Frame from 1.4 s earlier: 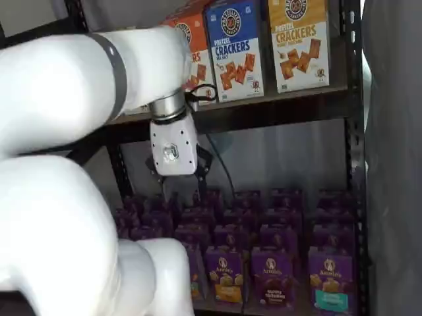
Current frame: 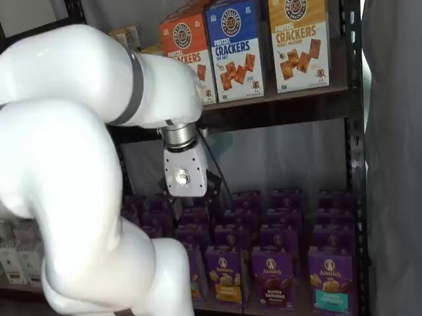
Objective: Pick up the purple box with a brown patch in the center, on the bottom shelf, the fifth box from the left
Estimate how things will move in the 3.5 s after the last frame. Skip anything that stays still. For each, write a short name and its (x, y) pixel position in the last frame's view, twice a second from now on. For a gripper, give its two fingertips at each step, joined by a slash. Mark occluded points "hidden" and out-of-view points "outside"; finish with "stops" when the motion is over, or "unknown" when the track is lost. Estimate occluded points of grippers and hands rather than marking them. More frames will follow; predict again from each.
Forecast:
gripper: (181, 214)/(211, 215) (193, 225)/(222, 224) (200, 236)/(229, 234) (204, 244)/(232, 244) (213, 250)/(240, 250) (221, 258)/(247, 258) (227, 261)/(252, 260) (238, 255)/(263, 254)

